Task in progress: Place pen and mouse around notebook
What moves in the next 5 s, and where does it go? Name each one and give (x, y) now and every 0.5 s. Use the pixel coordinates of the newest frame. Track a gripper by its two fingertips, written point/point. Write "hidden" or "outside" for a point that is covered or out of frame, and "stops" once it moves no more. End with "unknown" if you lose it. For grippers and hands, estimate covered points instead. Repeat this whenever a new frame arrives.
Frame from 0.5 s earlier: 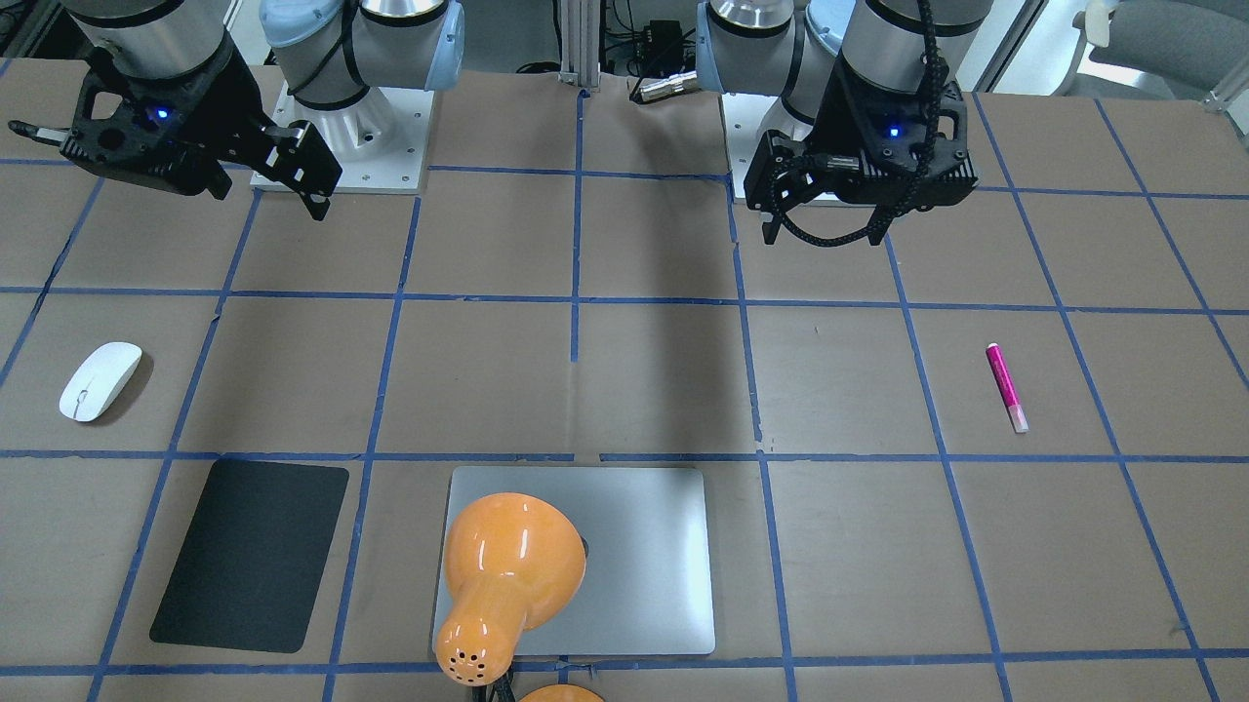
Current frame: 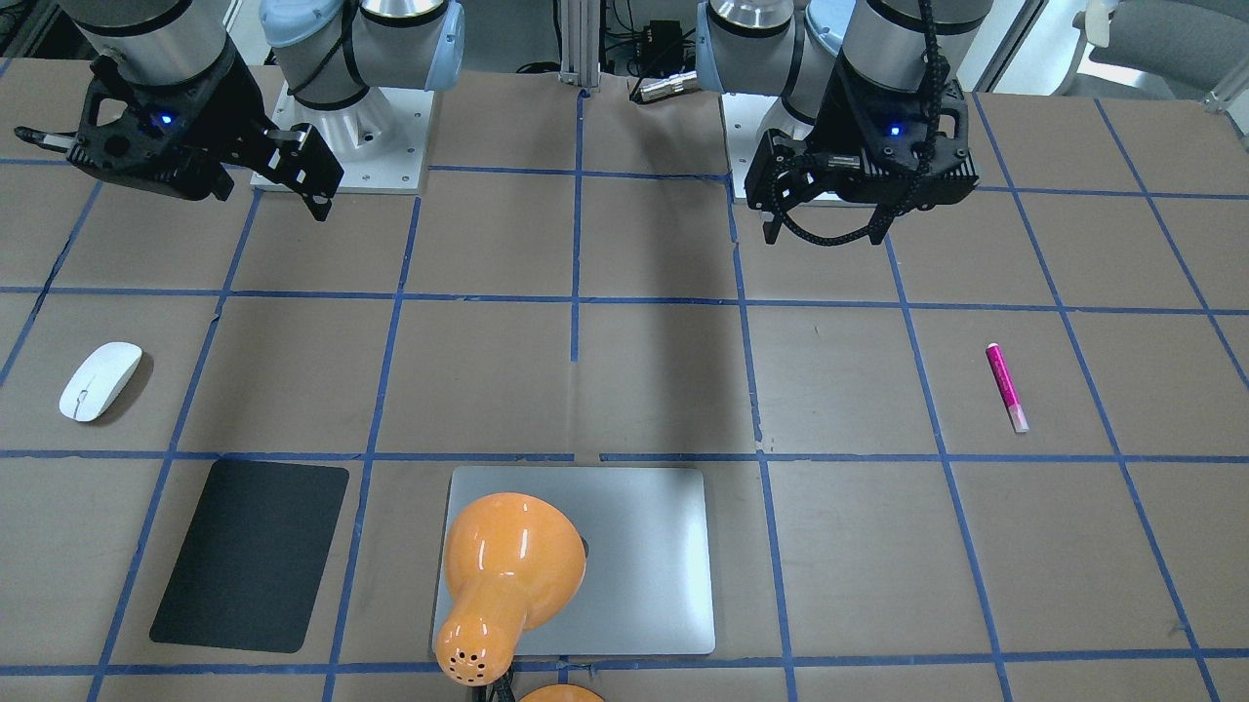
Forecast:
pink pen: (1007, 388) (1007, 388) (1007, 388) (1007, 388) (1007, 388) (1007, 388) (1007, 388) (968, 375) (893, 349) (784, 346) (655, 358)
robot's left gripper: (867, 239)/(772, 238) (867, 240)/(773, 239) (967, 269)/(875, 266) (1090, 317)/(1009, 309) (1064, 384)/(995, 378) (1044, 407)/(982, 403) (1016, 410)/(993, 409) (1005, 405)/(994, 405) (931, 371)/(921, 374) (799, 358)/(791, 365) (670, 368)/(663, 377)
robot's right gripper: (324, 215)/(234, 197) (268, 249)/(182, 228) (153, 348)/(77, 326) (114, 383)/(52, 356) (98, 412)/(43, 384) (116, 410)/(63, 382) (117, 400)/(62, 372) (123, 397)/(68, 369) (127, 395)/(75, 369) (130, 390)/(92, 371) (128, 390)/(91, 372)

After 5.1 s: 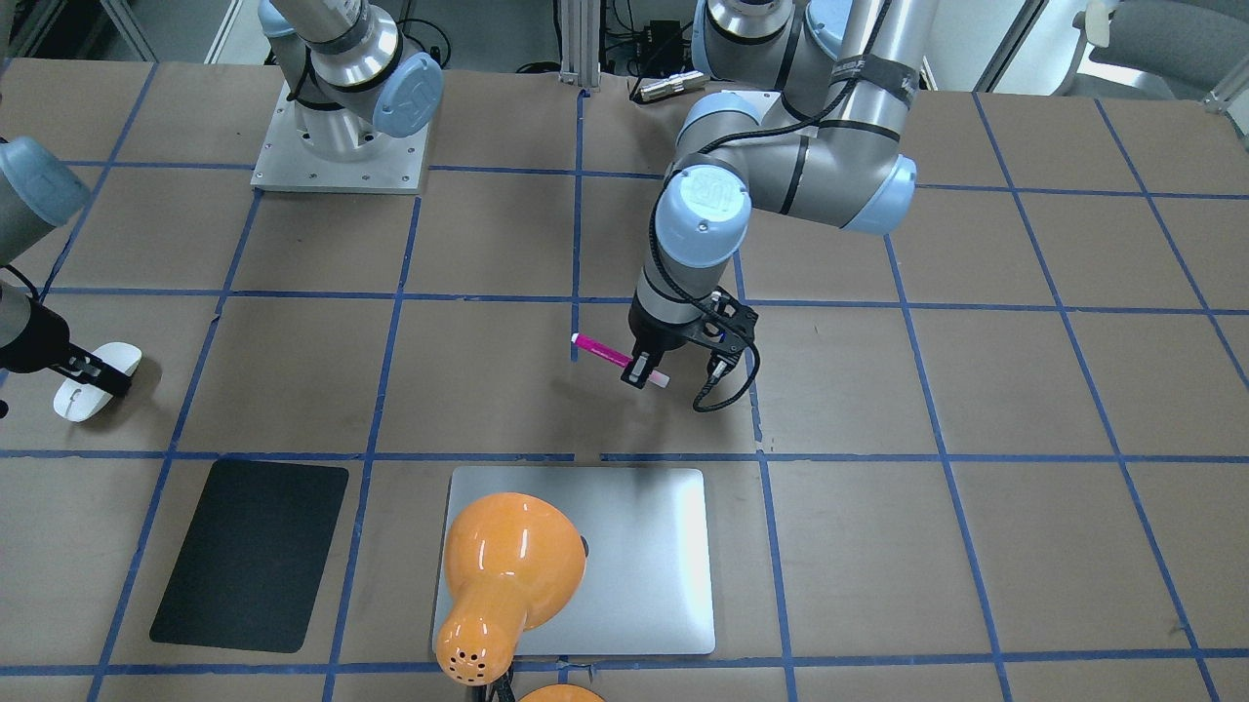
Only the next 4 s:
white computer mouse: (98, 382) (112, 427) (133, 473) (192, 528) (220, 554) (239, 570) stops
pink pen: (621, 361) (598, 364) (578, 367) stops
robot's left gripper: (644, 368)/(638, 378) (603, 367)/(599, 378) (606, 367)/(595, 393) (653, 346)/(600, 386) (752, 272)/(675, 282) (831, 250)/(754, 245) (857, 270)/(768, 268) stops
robot's right gripper: (126, 391)/(89, 373) (125, 424)/(80, 409) (170, 472)/(118, 464) (232, 535)/(177, 534) (255, 562)/(202, 561) (275, 565)/(222, 564) (265, 555)/(183, 552) (242, 441)/(147, 438) (296, 313)/(195, 312)

